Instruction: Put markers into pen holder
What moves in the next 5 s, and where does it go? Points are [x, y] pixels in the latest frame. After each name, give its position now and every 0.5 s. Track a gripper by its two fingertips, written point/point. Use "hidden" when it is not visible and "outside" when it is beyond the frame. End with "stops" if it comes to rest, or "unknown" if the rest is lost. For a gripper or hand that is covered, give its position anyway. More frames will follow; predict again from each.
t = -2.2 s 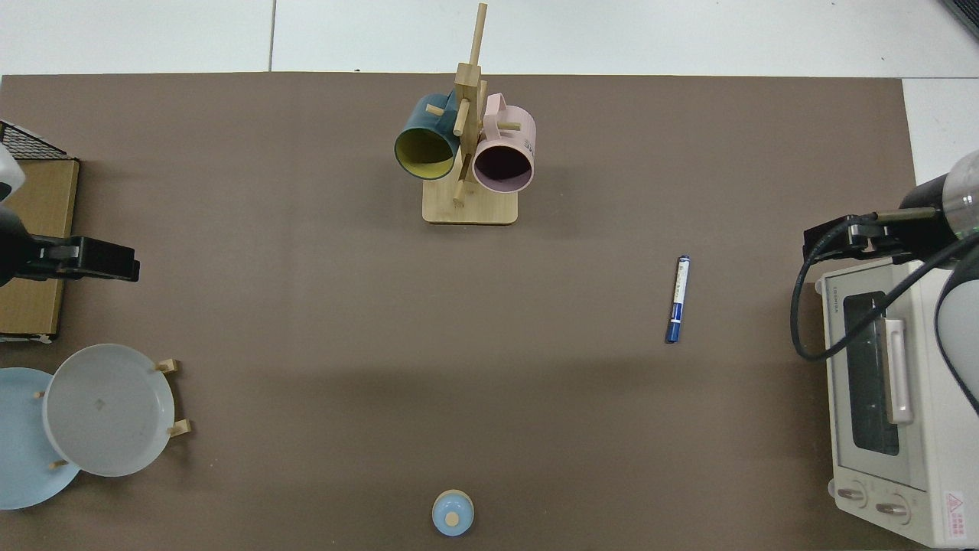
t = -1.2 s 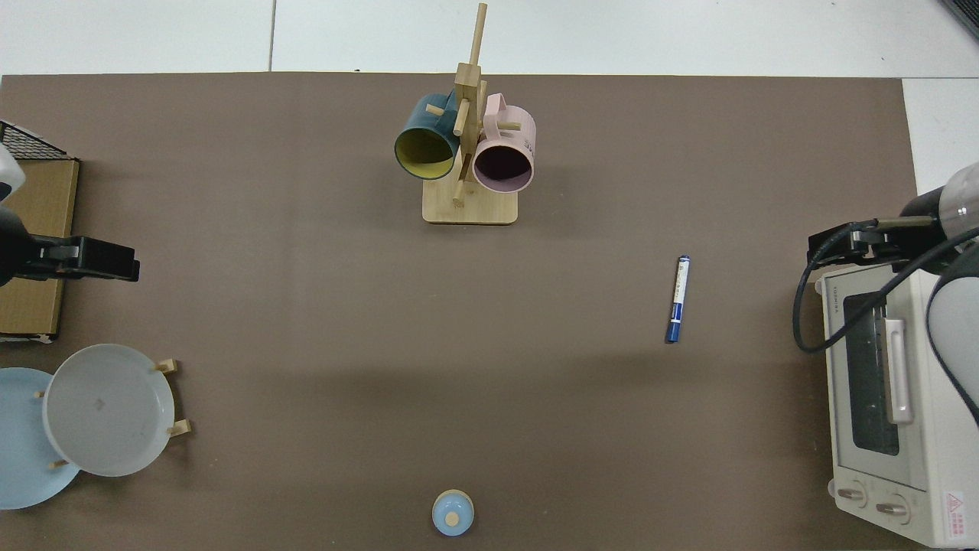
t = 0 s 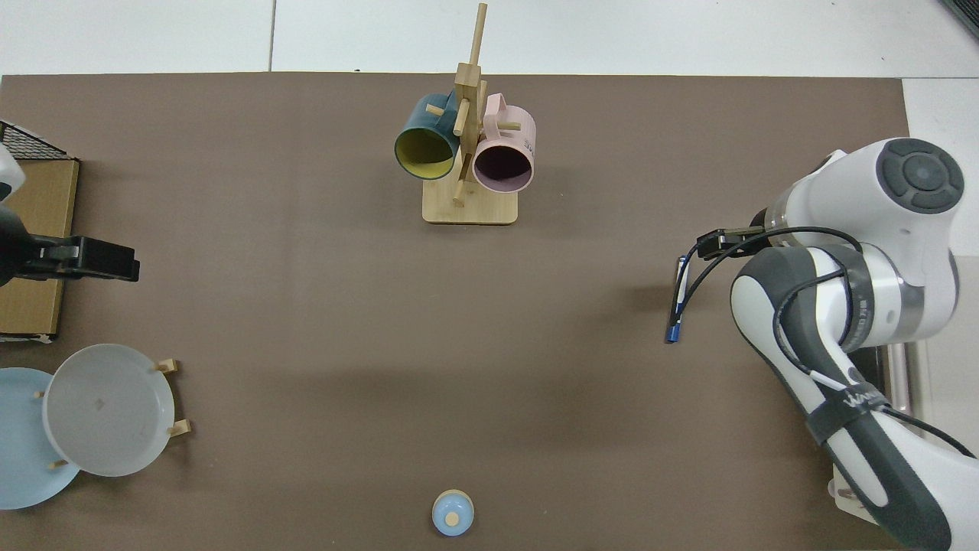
blue and white marker: [678, 300] [678, 300] [678, 300] [678, 300] [676, 300] [680, 297] [690, 295] [666, 316] [636, 331] [576, 349] [537, 361]
robot's left gripper: [133, 271]/[48, 271] [133, 271]/[48, 271] [133, 271]/[48, 271] [133, 271]/[48, 271] [133, 271]/[48, 271] [133, 271]/[48, 271] [133, 271]/[48, 271] [133, 271]/[48, 271] [156, 273]/[71, 269] [188, 279]/[104, 272] [244, 293]/[164, 272]
robot's right gripper: [764, 255]/[705, 257] [736, 262]/[681, 262] [714, 267]/[662, 263] [701, 270]/[650, 265] [681, 268]/[669, 266] [681, 262]/[671, 261] [700, 258]/[689, 256] [677, 279]/[665, 275] [658, 297]/[647, 290] [587, 325]/[577, 317] [567, 334]/[557, 325]

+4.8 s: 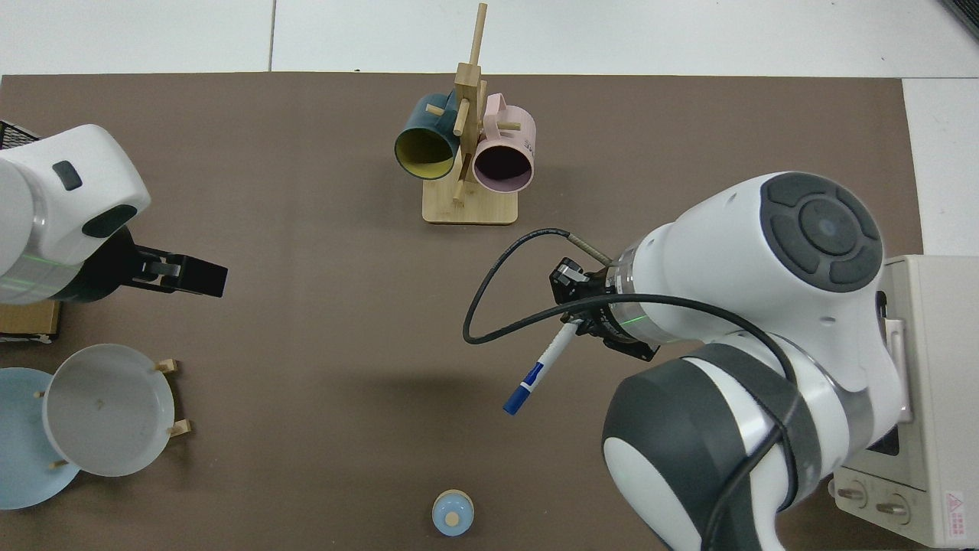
blue and white marker: [548, 358] [522, 364] [491, 363] [462, 353] [453, 341] [455, 347] [457, 349] [457, 349] [433, 344] [385, 334] [278, 333]
robot's left gripper: [218, 285]/[135, 273] [285, 306]/[216, 260] [337, 333]/[289, 268] [387, 376]/[353, 300] [432, 411]/[400, 333] [443, 388]/[426, 348] [438, 371]/[431, 357] [437, 370]/[431, 357] [421, 363]/[415, 350] [382, 351]/[375, 338] [265, 350]/[259, 337]
robot's right gripper: [575, 330]/[565, 321] [554, 337]/[544, 327] [527, 342]/[519, 330] [503, 332]/[497, 319] [499, 325]/[492, 312] [498, 327]/[492, 315] [495, 341]/[488, 328] [512, 355]/[482, 307] [631, 329]/[563, 288] [788, 280]/[710, 275] [886, 274]/[804, 262]

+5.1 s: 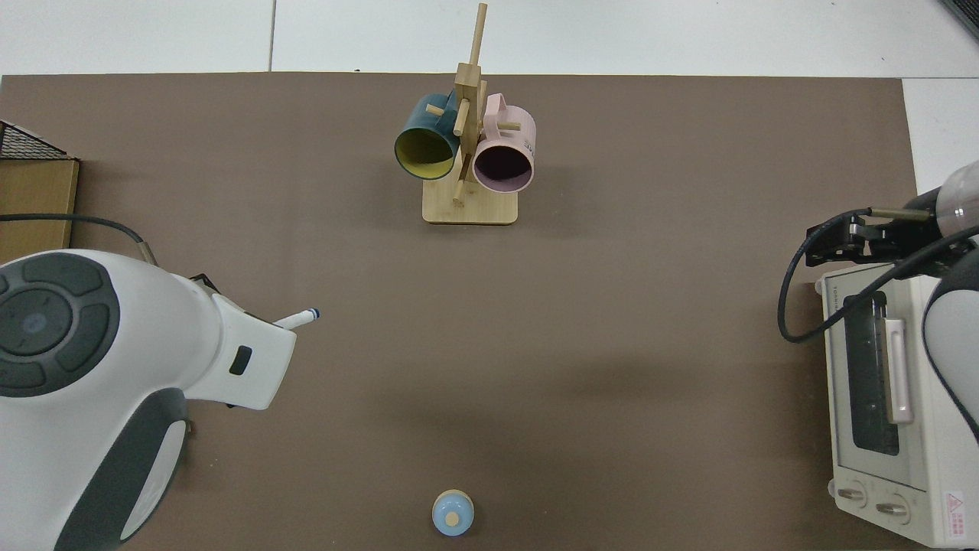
blue and white marker: [259, 334] [158, 302] [83, 305] hidden hidden hidden hidden hidden hidden hidden hidden
robot's left gripper: [245, 349]/[239, 336] [131, 315]/[128, 300] [31, 311]/[31, 295] outside outside outside outside outside outside outside outside
robot's right gripper: [889, 274]/[807, 262] [913, 265]/[830, 263] stops

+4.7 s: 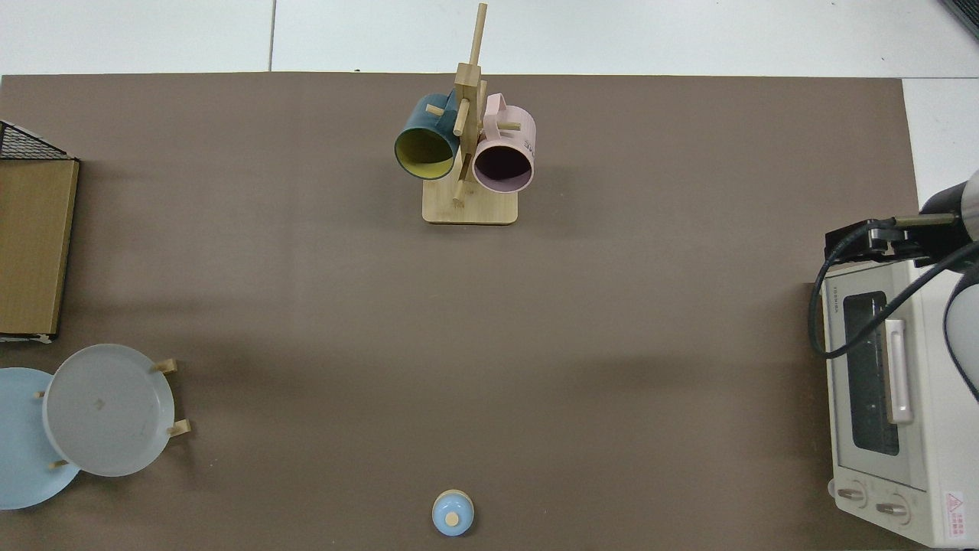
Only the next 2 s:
robot's left gripper: outside outside [160, 259]/[82, 240] [214, 246]/[137, 241] [194, 251]/[112, 250]

